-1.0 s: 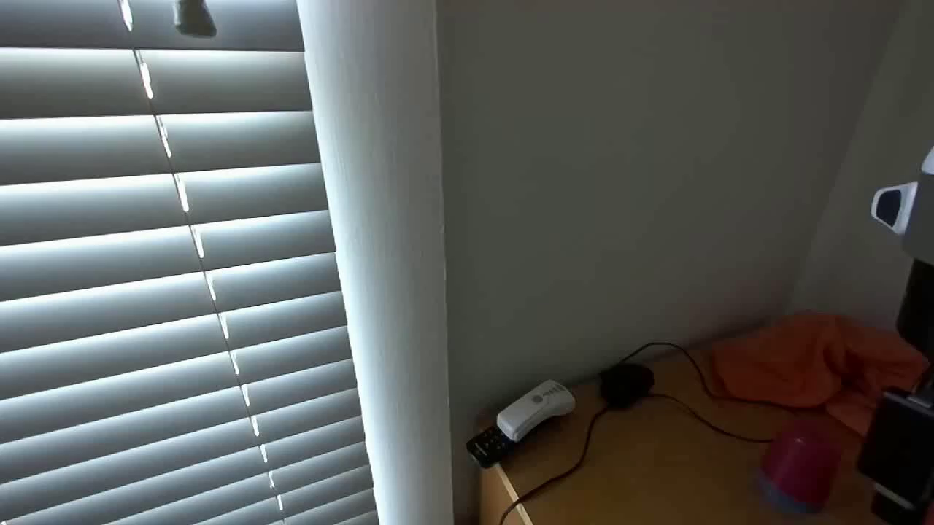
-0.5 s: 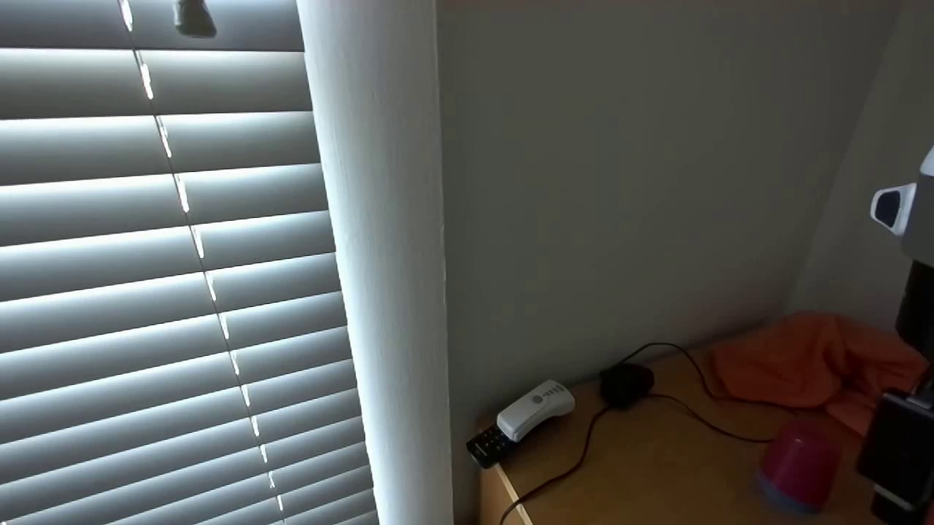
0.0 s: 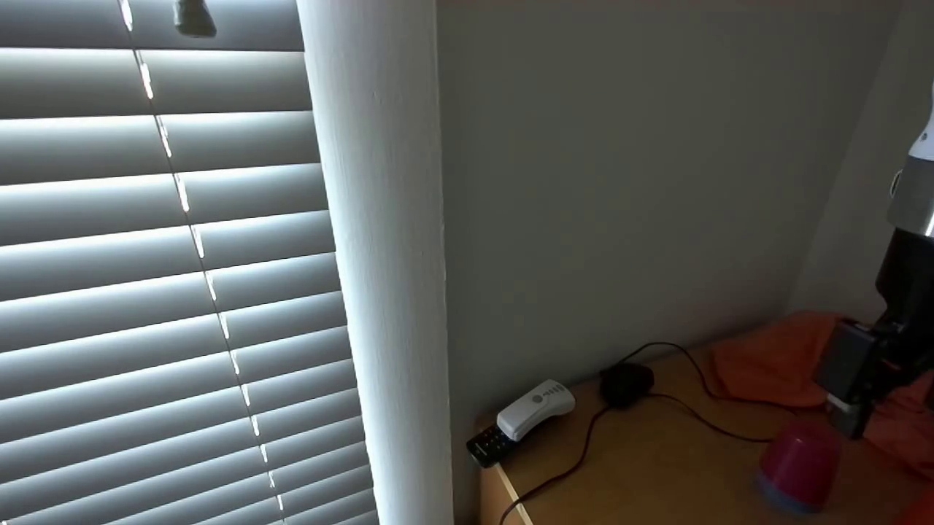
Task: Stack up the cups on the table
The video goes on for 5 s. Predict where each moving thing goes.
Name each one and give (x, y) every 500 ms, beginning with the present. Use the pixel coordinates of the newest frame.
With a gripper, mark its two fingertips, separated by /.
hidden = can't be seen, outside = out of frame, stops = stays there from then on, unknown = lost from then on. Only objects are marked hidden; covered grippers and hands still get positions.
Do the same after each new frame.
pink cup: (798, 465) (798, 465) (798, 465) (798, 465) (798, 465) (804, 461) (834, 438) (863, 415) hidden hidden hidden
blue cup: (794, 483) (794, 483) (794, 483) (794, 483) (794, 483) (799, 478) (827, 456) (855, 433) hidden hidden hidden
black robot gripper: (838, 423)/(854, 436) (812, 416)/(879, 428) (798, 417)/(896, 430) (797, 429)/(894, 446) (786, 435)/(879, 456) (790, 437)/(876, 458) (819, 418)/(898, 435) (849, 399)/(919, 412) outside outside outside

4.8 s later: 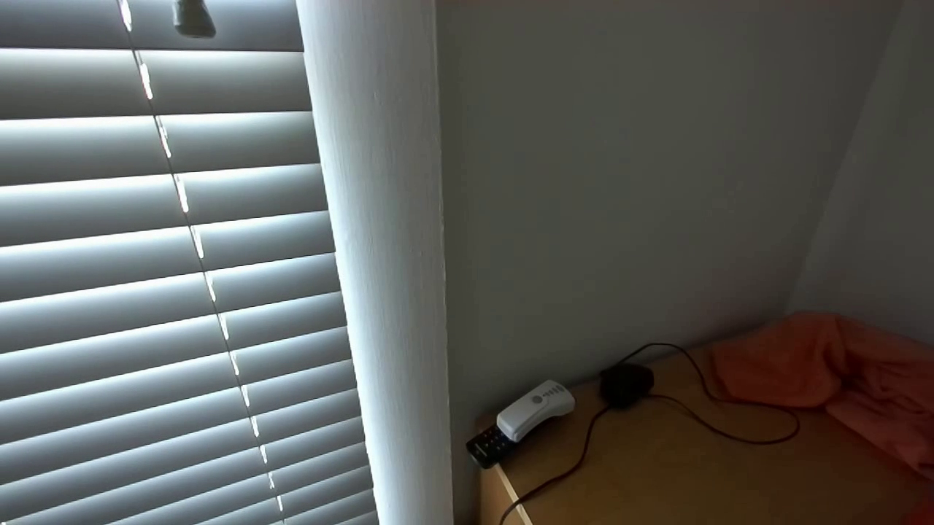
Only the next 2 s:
pink cup: hidden hidden (922, 445) (914, 475) (911, 482)
blue cup: hidden (925, 474) (914, 491) (905, 500) (902, 504)
black robot gripper: outside outside (933, 420)/(933, 445) (925, 443)/(933, 468) (908, 412)/(933, 439)

